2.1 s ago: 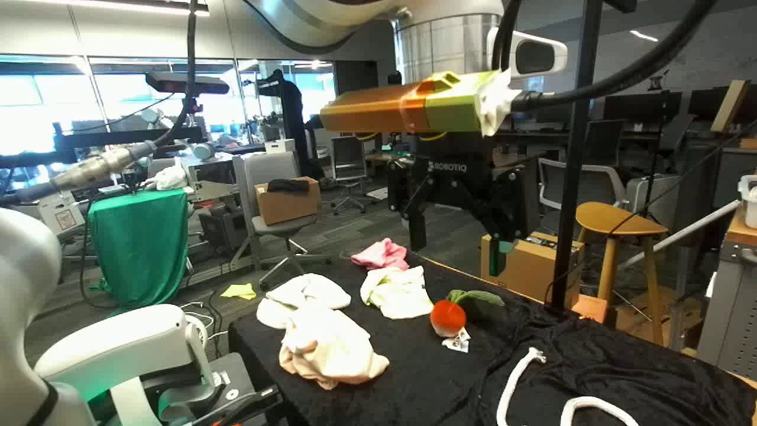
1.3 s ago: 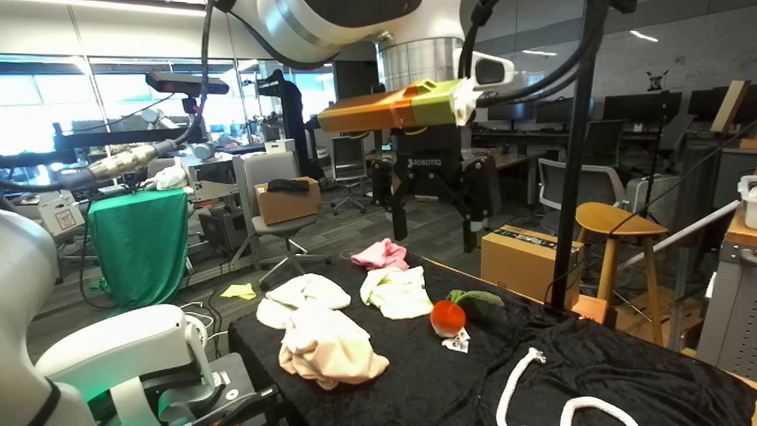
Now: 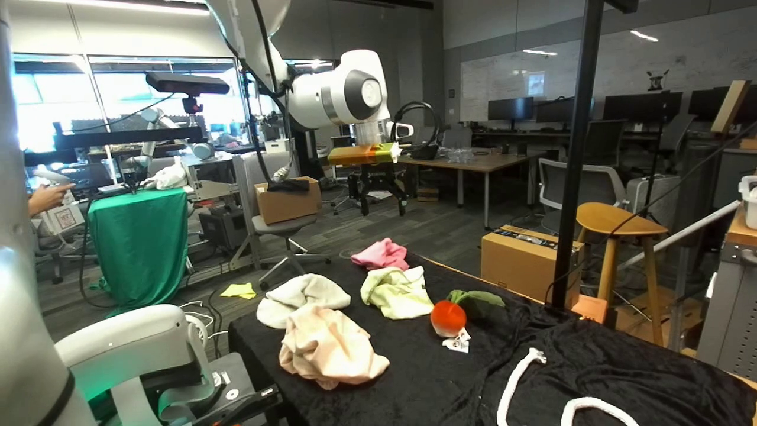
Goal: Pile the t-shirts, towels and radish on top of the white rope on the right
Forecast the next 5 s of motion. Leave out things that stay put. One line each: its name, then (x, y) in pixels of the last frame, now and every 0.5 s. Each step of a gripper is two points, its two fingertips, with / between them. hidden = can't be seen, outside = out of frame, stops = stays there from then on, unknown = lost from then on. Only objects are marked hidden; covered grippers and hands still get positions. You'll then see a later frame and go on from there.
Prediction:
gripper: (402, 214)/(368, 214) (391, 226)/(362, 226) (382, 227)/(355, 226) (377, 234)/(355, 228) (376, 244)/(356, 234) (379, 256)/(359, 245) (379, 261)/(360, 249) (384, 260)/(364, 248) (391, 267)/(369, 257) (391, 264)/(369, 254) (388, 258)/(368, 247)

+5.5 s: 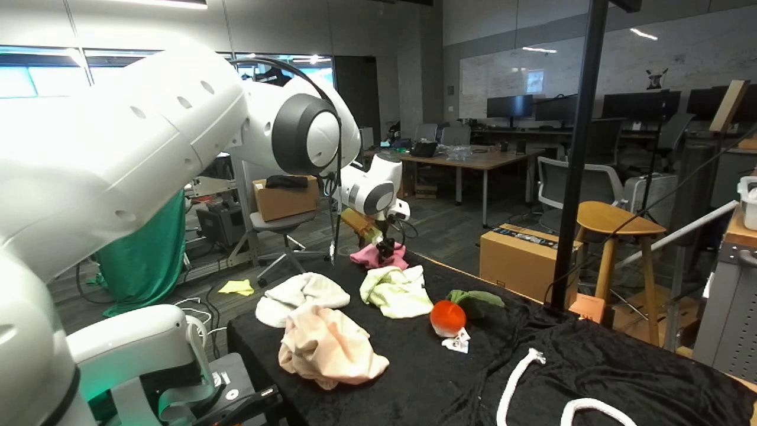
pink t-shirt: (380, 256) (378, 256) (378, 256) (377, 250) (389, 232) (433, 213) (483, 217) (518, 252) (554, 287) (559, 370) (565, 394)
gripper: (381, 261)/(363, 247) (376, 258)/(363, 246) (374, 257)/(371, 254) (372, 243)/(370, 241) (384, 215)/(381, 214) (423, 190)/(420, 189) (489, 179)/(485, 178) (536, 216)/(531, 215) (544, 249)/(538, 247) (561, 262)/(533, 253) (521, 264)/(476, 252)

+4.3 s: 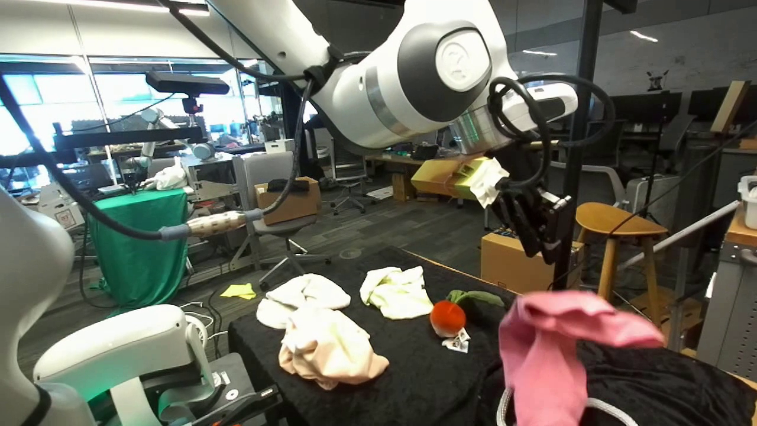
pink t-shirt: (556, 360) (565, 392) stops
gripper: (554, 259)/(537, 253) (548, 266)/(504, 253) (473, 250)/(433, 243) (430, 246)/(396, 241) (404, 254)/(377, 246) (389, 269)/(366, 259) (392, 280)/(370, 268) (392, 288)/(370, 276) (389, 292)/(372, 283) (381, 289)/(378, 287) (390, 277)/(388, 276)

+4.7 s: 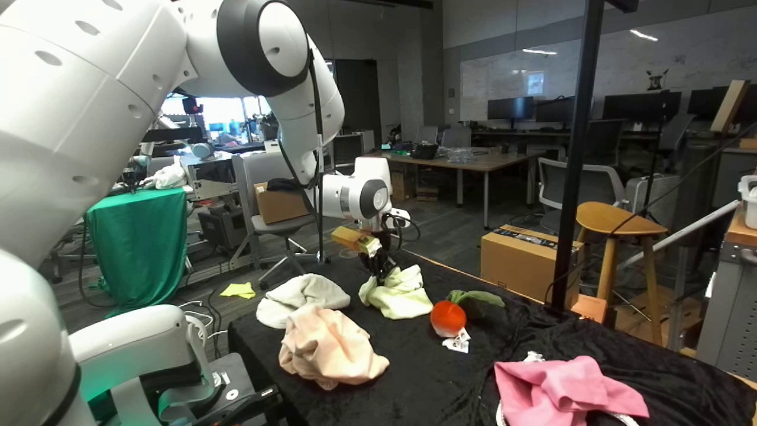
light green towel: (397, 293) (415, 282) (432, 271) (475, 283) (515, 298) (540, 313) (507, 325) (484, 337) (472, 361) stops
red plush radish: (457, 315) (457, 315) (457, 315) (465, 321) (476, 328) (484, 334) (487, 334) stops
gripper: (381, 287)/(379, 286) (396, 267)/(395, 266) (431, 243)/(429, 243) (490, 239)/(488, 238) (538, 253)/(536, 251) (532, 283)/(529, 281) (470, 294)/(468, 293) (451, 303)/(442, 294) (439, 306)/(416, 288) (383, 288)/(358, 275) (352, 269)/(325, 258)

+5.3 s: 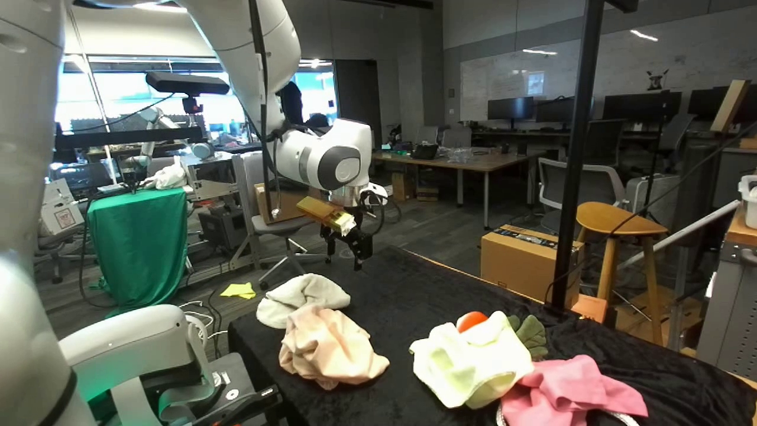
white towel: (302, 299) (302, 299) (302, 299) (302, 299) (302, 299) (301, 300) (297, 300) (307, 292) (356, 269) (426, 260) (467, 289)
gripper: (357, 268)/(332, 255) (347, 283)/(324, 267) (327, 286)/(301, 272) (319, 287)/(293, 273) (317, 293)/(291, 279) (315, 292)/(294, 281) (305, 289)/(299, 286) (312, 275)/(309, 274) (354, 242)/(350, 241) (428, 227)/(424, 226) (498, 252)/(494, 250)

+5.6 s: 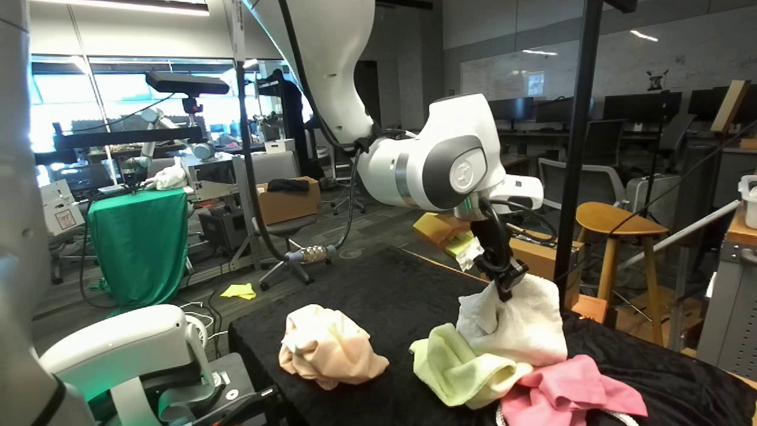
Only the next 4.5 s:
gripper: (506, 298)/(501, 295) (517, 302)/(492, 287) (524, 277)/(486, 260) (464, 291)/(428, 275) (405, 308)/(374, 290) (361, 319)/(335, 298) (346, 334)/(322, 309) (329, 331)/(304, 306) stops

